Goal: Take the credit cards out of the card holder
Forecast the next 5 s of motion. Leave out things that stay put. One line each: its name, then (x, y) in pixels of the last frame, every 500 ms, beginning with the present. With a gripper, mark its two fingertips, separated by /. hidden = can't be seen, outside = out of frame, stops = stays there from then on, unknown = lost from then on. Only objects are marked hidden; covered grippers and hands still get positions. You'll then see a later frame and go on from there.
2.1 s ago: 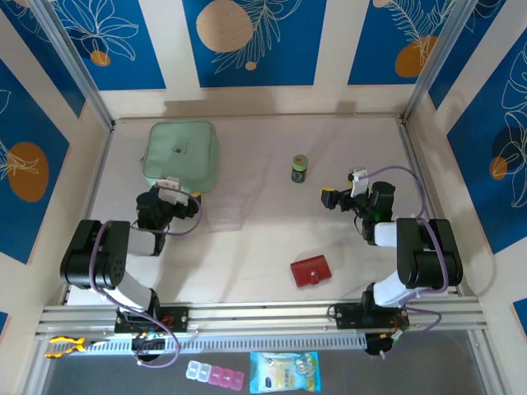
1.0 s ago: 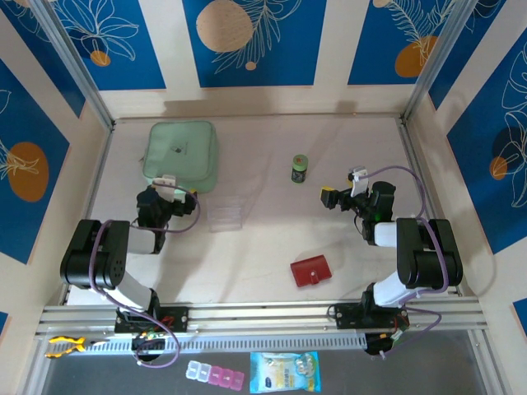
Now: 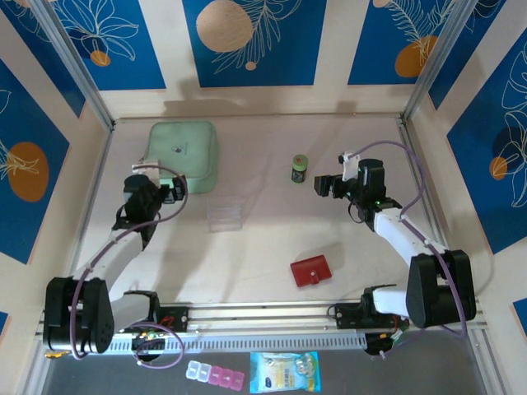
clear plastic card stand: (225, 214) (225, 214) (225, 214) (225, 214) (227, 213) (245, 206) (261, 198) stops
robot's left gripper: (145, 176)/(175, 173) (167, 199)/(190, 193) (197, 210)/(209, 208) (203, 212)/(208, 211) (209, 209)/(210, 209) (223, 205)/(223, 205) (246, 193)/(246, 193) (244, 193)/(245, 193) (242, 193)/(246, 193) (239, 185)/(245, 185) (207, 174)/(217, 174)
robot's right gripper: (327, 173)/(353, 172) (307, 204)/(329, 209) (305, 215)/(327, 222) (306, 218)/(329, 225) (308, 218)/(330, 225) (313, 219)/(335, 226) (324, 218)/(346, 227) (324, 220)/(345, 229) (323, 220)/(344, 230) (325, 227)/(338, 248) (318, 243)/(326, 271)

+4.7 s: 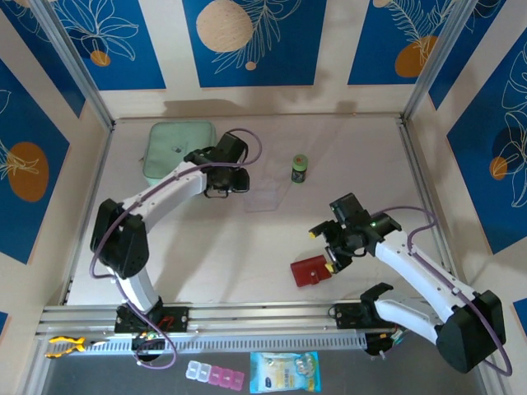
red card holder: (310, 271) (310, 271) (311, 272) (312, 274) (311, 270) (308, 262) (288, 249) (272, 246) (264, 246) stops
robot's left gripper: (234, 181)/(242, 181) (195, 175)/(206, 177) (192, 187)/(202, 190) (190, 187)/(201, 190) (190, 187)/(201, 190) (190, 187)/(201, 191) (191, 188)/(202, 191) (197, 200)/(209, 200) (199, 217)/(211, 215) (211, 220)/(222, 217) (234, 226)/(240, 224)
robot's right gripper: (322, 232)/(333, 256) (317, 247)/(324, 275) (314, 249)/(321, 278) (316, 254)/(323, 280) (316, 255)/(322, 278) (313, 244)/(322, 266) (288, 231)/(307, 242) (259, 235)/(279, 235) (259, 237)/(280, 235) (258, 234)/(281, 233) (269, 231)/(290, 233)

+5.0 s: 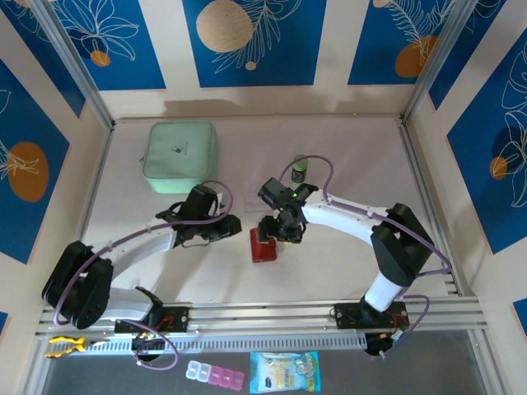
robot's left gripper: (235, 226)/(240, 224) (249, 236)/(249, 236) (246, 235)/(246, 235) (246, 236)/(246, 236) (248, 236)/(248, 236) (253, 237)/(253, 237) stops
robot's right gripper: (270, 232)/(290, 233) (273, 235)/(283, 235) (266, 234)/(276, 233) (266, 234)/(276, 233) (269, 235)/(275, 234) (269, 235)/(273, 234) (270, 234)/(271, 234) (276, 233)/(277, 233) (291, 232)/(291, 232) (288, 234)/(293, 234) (285, 235)/(289, 235)

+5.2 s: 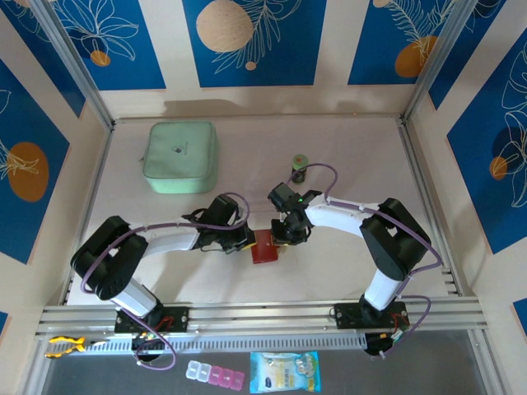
red card holder: (264, 246) (264, 246) (268, 244) (262, 241) (253, 239) (255, 240) (261, 242) stops
robot's left gripper: (254, 239)/(255, 238) (255, 238)/(256, 237) (243, 228)/(246, 227) (220, 224)/(224, 222) (215, 227)/(220, 225) (232, 237)/(234, 236) (241, 242)/(241, 242) (241, 244)/(241, 244) (240, 246)/(240, 246) (237, 247)/(237, 247) (237, 243)/(237, 243)
robot's right gripper: (283, 235)/(287, 235) (284, 237)/(286, 237) (290, 235)/(291, 235) (282, 225)/(282, 225) (267, 221)/(268, 221) (280, 223)/(282, 223) (296, 231)/(297, 231) (300, 234)/(301, 234) (297, 233)/(298, 233) (296, 231)/(301, 230) (297, 227)/(302, 225)

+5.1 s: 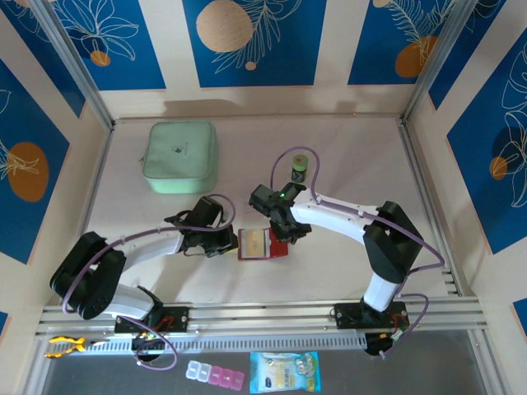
robot's left gripper: (237, 242)/(237, 242) (238, 242)/(238, 242) (240, 243)/(241, 243) (241, 243)/(241, 243) (241, 244)/(241, 244) (242, 244)/(242, 244) (240, 245)/(240, 245) (239, 245)/(239, 245) (242, 237)/(242, 236) (247, 237)/(247, 237) (247, 238)/(247, 238)
robot's right gripper: (295, 225)/(301, 223) (277, 223)/(284, 221) (278, 231)/(295, 229) (283, 234)/(305, 232) (281, 237)/(307, 235) (281, 237)/(306, 236) (281, 238)/(306, 236) (281, 236)/(305, 234) (266, 225)/(288, 226) (264, 232)/(278, 235) (261, 232)/(270, 235)

